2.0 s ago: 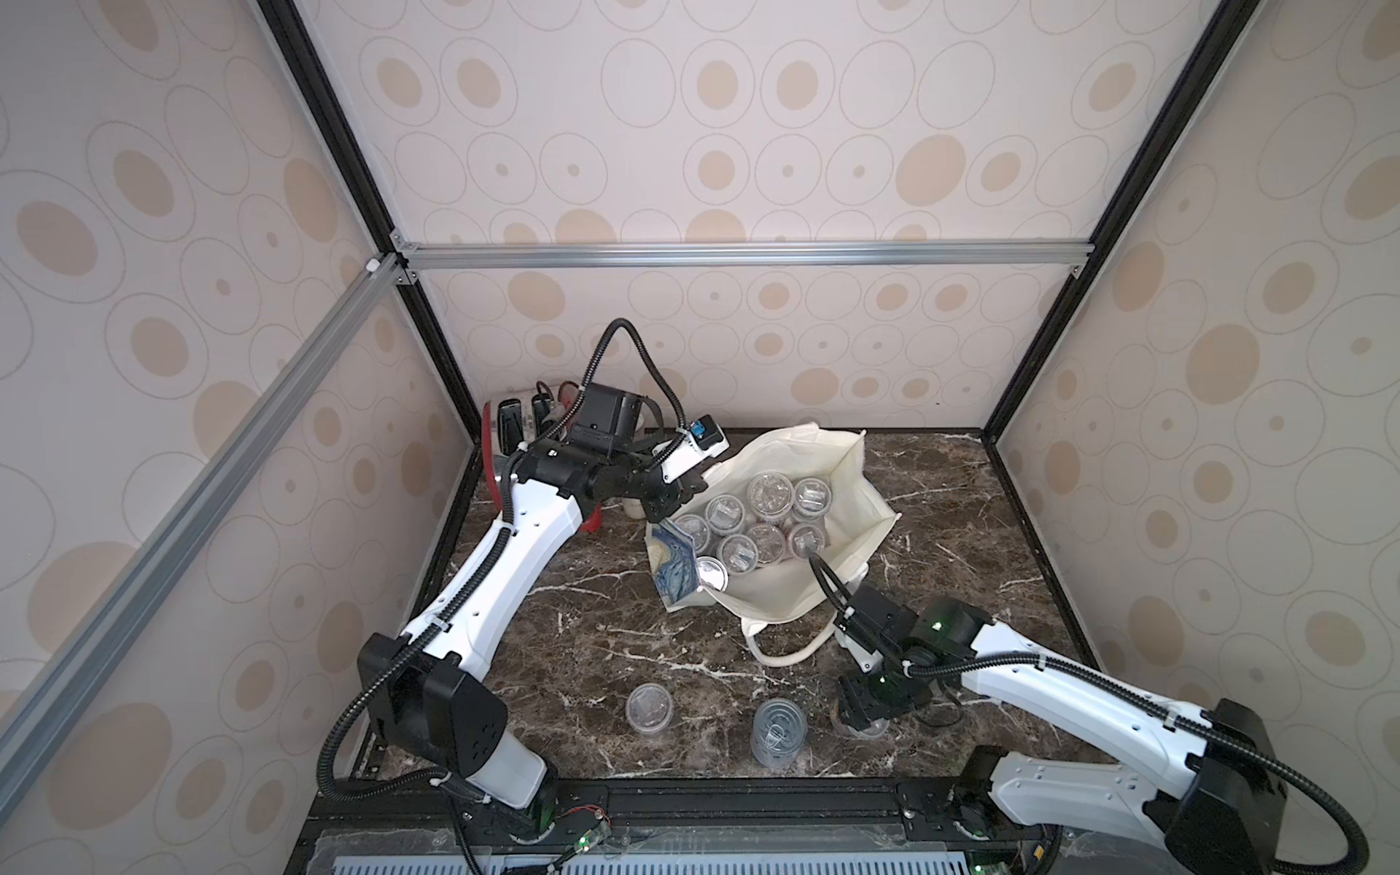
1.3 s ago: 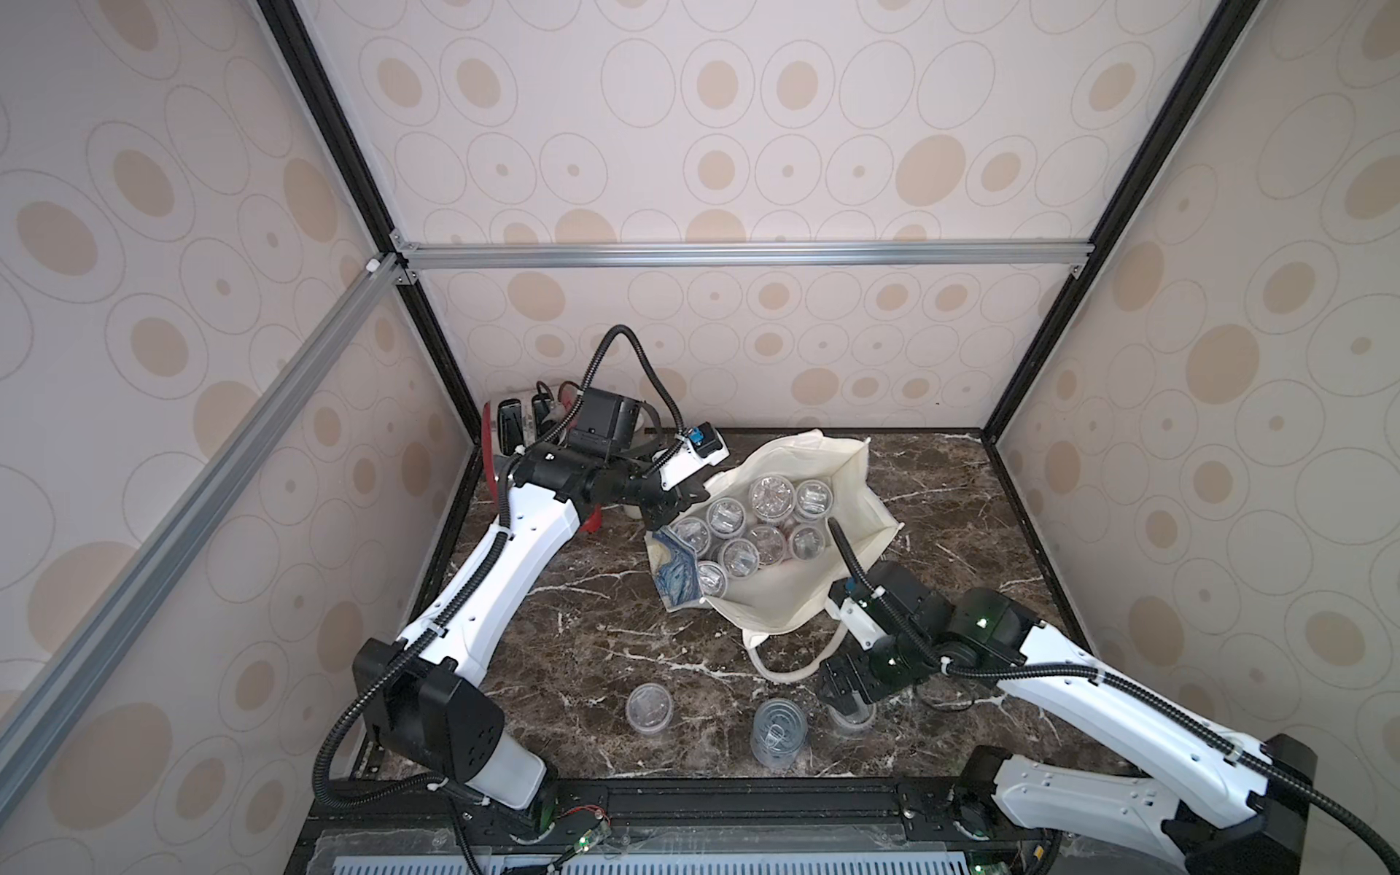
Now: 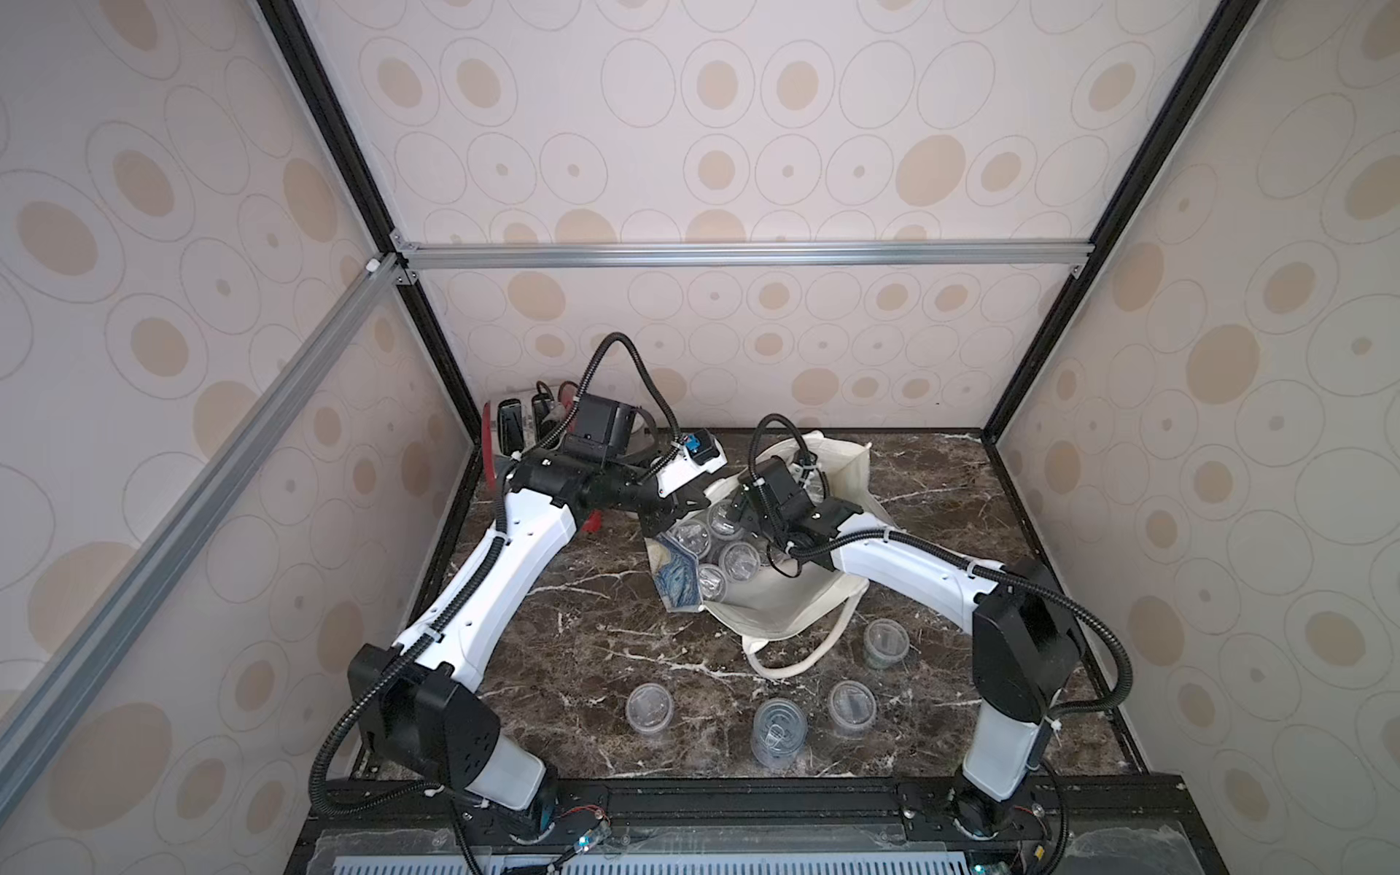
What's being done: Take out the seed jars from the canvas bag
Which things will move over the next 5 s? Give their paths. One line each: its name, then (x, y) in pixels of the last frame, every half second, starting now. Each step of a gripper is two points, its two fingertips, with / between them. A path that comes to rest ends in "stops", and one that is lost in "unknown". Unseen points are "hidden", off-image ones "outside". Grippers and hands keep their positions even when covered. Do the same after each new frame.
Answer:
clear jar of yellow seeds: hidden hidden (768, 514) (767, 513) (763, 514) (756, 518) (749, 521) (746, 520) (746, 519) (792, 522) (849, 527)
robot's right gripper: (741, 498)/(787, 521) (755, 497)/(798, 519) (754, 505)/(794, 519) (756, 516)/(797, 522) (754, 510)/(804, 503) (742, 525)/(782, 498) (737, 521)/(767, 483) (729, 516)/(752, 481) (737, 526)/(760, 489) (755, 534)/(782, 494) (870, 503)/(908, 484)

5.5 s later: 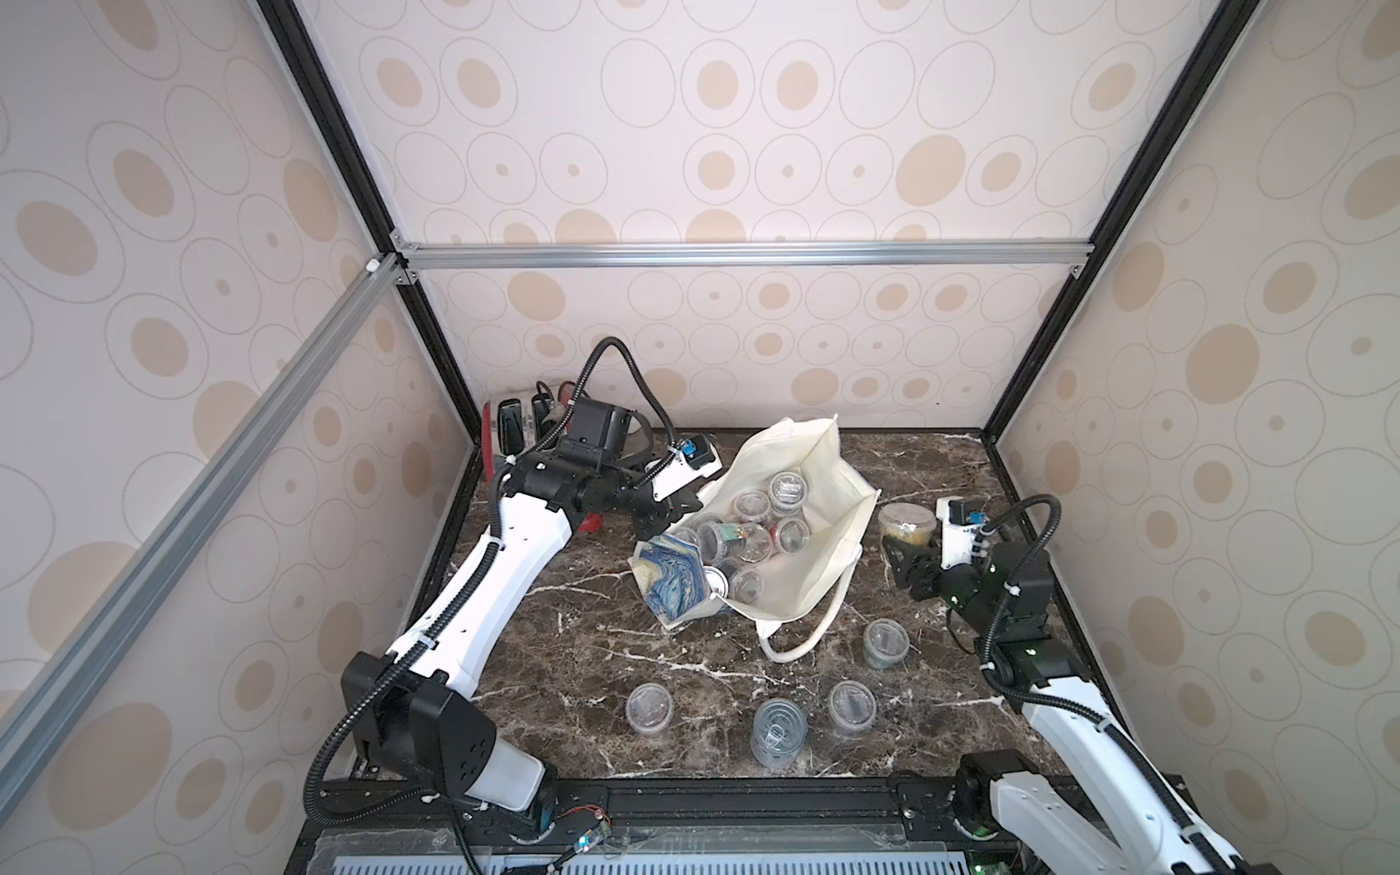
clear jar of yellow seeds: (906, 532) (888, 557) (883, 561) (879, 556) (876, 554) (875, 553) (874, 553) (873, 553) hidden hidden hidden
robot's right gripper: (887, 538)/(922, 532) (872, 571)/(906, 562) (869, 570)/(905, 557) (870, 566)/(908, 552) (897, 512)/(949, 533) (876, 543)/(915, 585) (860, 540)/(894, 584) (857, 545)/(884, 576) (838, 524)/(861, 551) (831, 528)/(867, 551) (842, 544)/(884, 562)

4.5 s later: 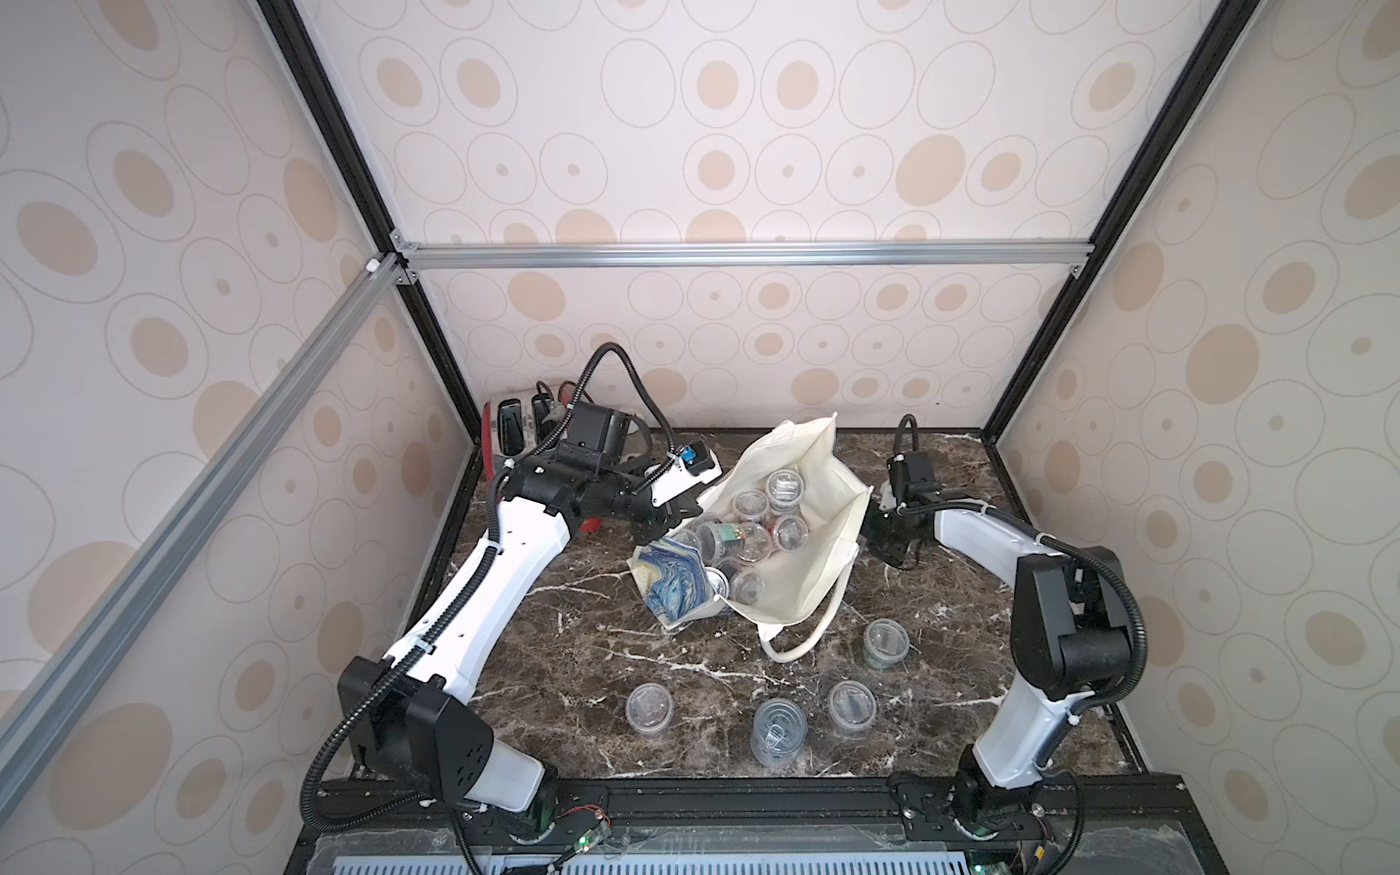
clear jar of yellow seeds: hidden hidden hidden hidden (867, 552) (868, 556) (868, 556) (865, 560) (862, 564) (858, 566) (853, 576)
robot's right gripper: (833, 527)/(868, 551) (841, 542)/(882, 559) (849, 551)/(886, 562) (839, 553)/(867, 568) (848, 562)/(873, 587) (869, 562)/(897, 589) (875, 546)/(915, 538) (857, 560)/(888, 537) (860, 552)/(883, 533) (857, 561)/(876, 547) (850, 571)/(865, 573)

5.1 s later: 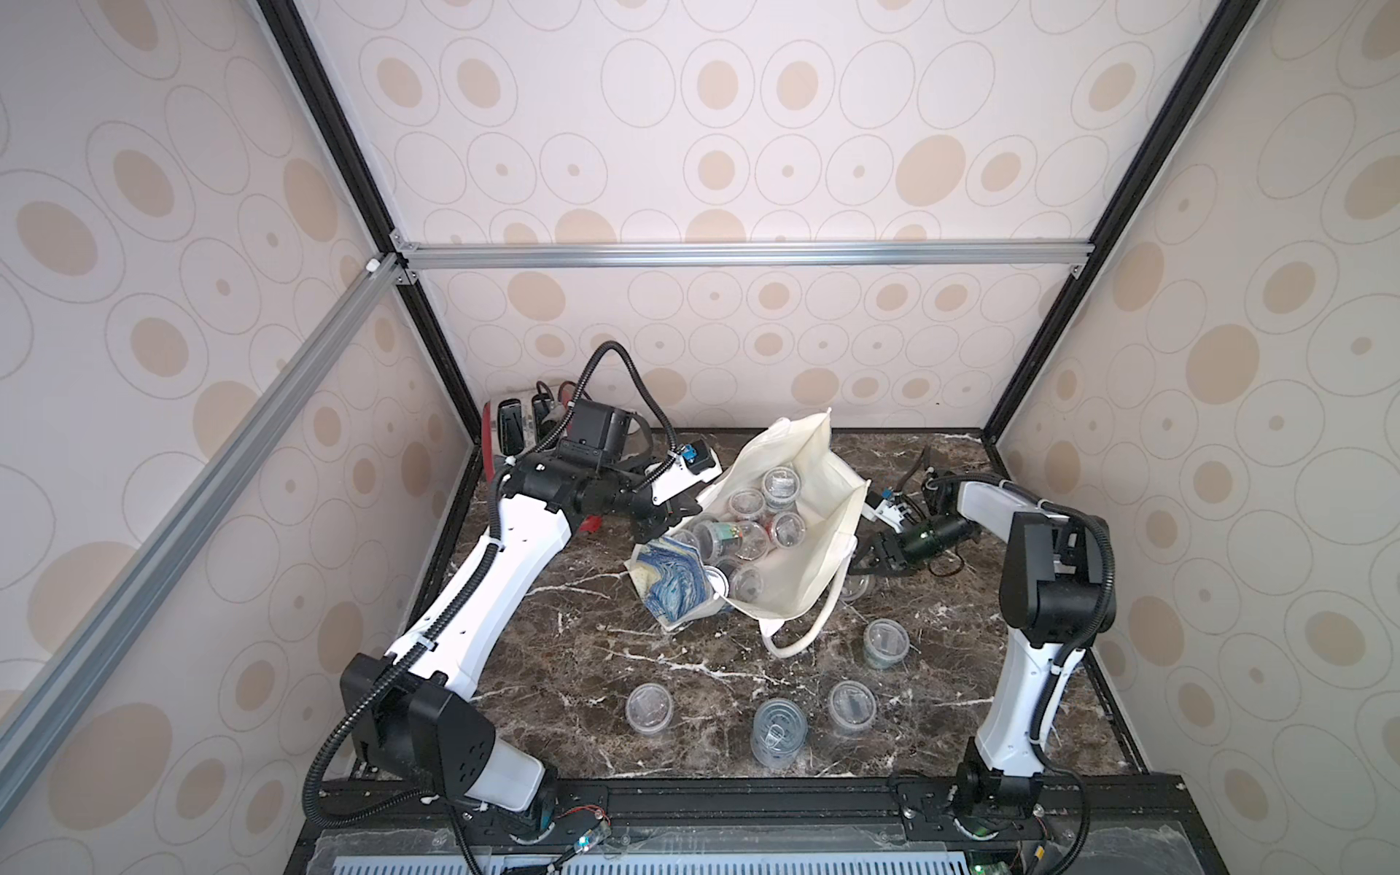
robot's left gripper: (698, 507)/(699, 509) (700, 508)/(700, 510) (701, 505)/(701, 507) (700, 517)/(700, 520) (688, 487)/(703, 537) (676, 470)/(701, 523) (655, 477)/(681, 533) (646, 488)/(671, 545) (613, 495)/(639, 553) (596, 541)/(622, 595) (598, 508)/(636, 543)
robot's right gripper: (849, 572)/(864, 576) (862, 574)/(889, 581) (887, 531)/(936, 532) (845, 521)/(895, 492) (732, 617)/(754, 578) (705, 618)/(735, 578) (722, 588)/(764, 561) (694, 571)/(747, 557) (688, 555)/(737, 542) (682, 539)/(728, 526) (680, 550)/(725, 536)

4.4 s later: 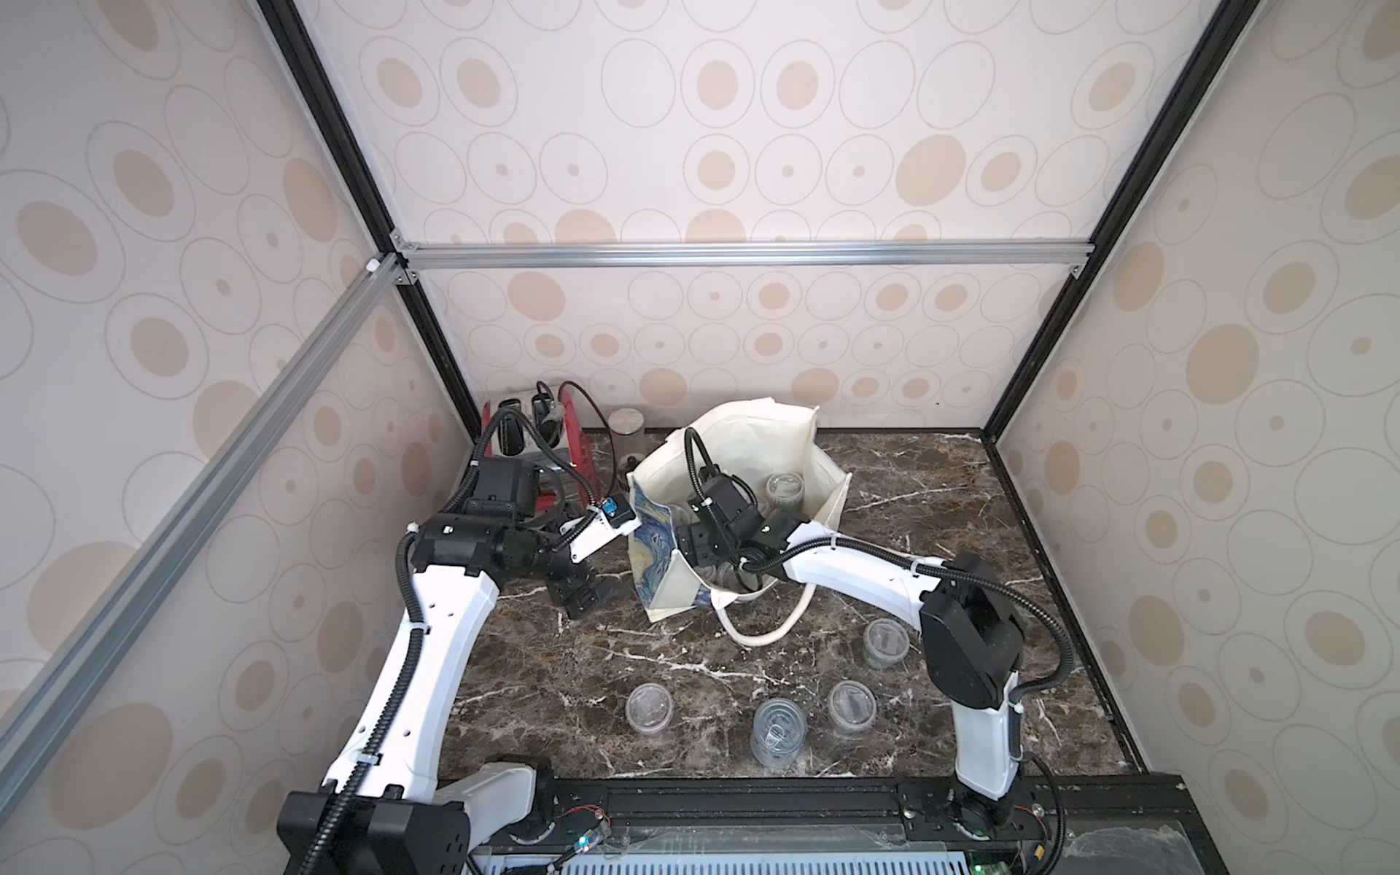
robot's left gripper: (599, 537)/(624, 592) (594, 522)/(629, 566) (628, 487)/(667, 505) (627, 485)/(672, 511) (628, 524)/(667, 559) (641, 517)/(679, 550) (652, 511)/(693, 529) (629, 529)/(673, 559) (621, 544)/(661, 582) (615, 547)/(653, 588) (610, 544)/(650, 585)

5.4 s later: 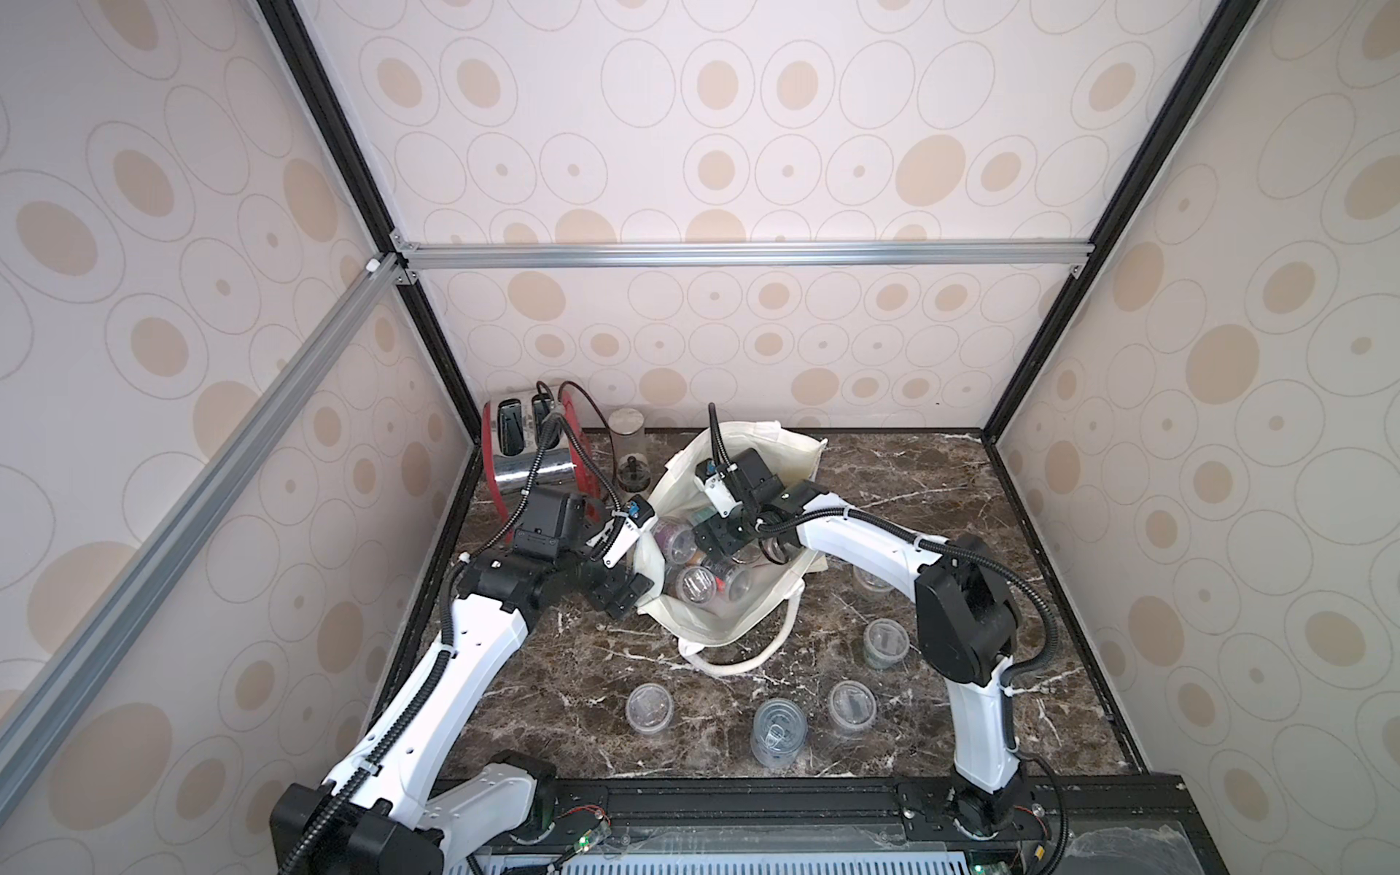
clear plastic seed jar: (707, 542) (707, 532) (711, 510) (707, 502) (697, 517) (685, 526) stops
robot's left gripper: (607, 541)/(646, 583) (604, 539)/(644, 582) (604, 513)/(640, 564) (647, 453)/(677, 514) (678, 454)/(693, 518) (683, 469)/(689, 534) (681, 476)/(681, 543) (678, 474)/(678, 542) (686, 489)/(683, 554) (687, 493)/(683, 553) (684, 495)/(682, 542)
robot's right gripper: (697, 544)/(735, 518) (702, 539)/(729, 520) (709, 523)/(738, 510) (714, 508)/(742, 505) (705, 526)/(730, 539) (692, 530)/(716, 547) (685, 538)/(709, 555) (691, 533)/(715, 548) (686, 522)/(709, 537) stops

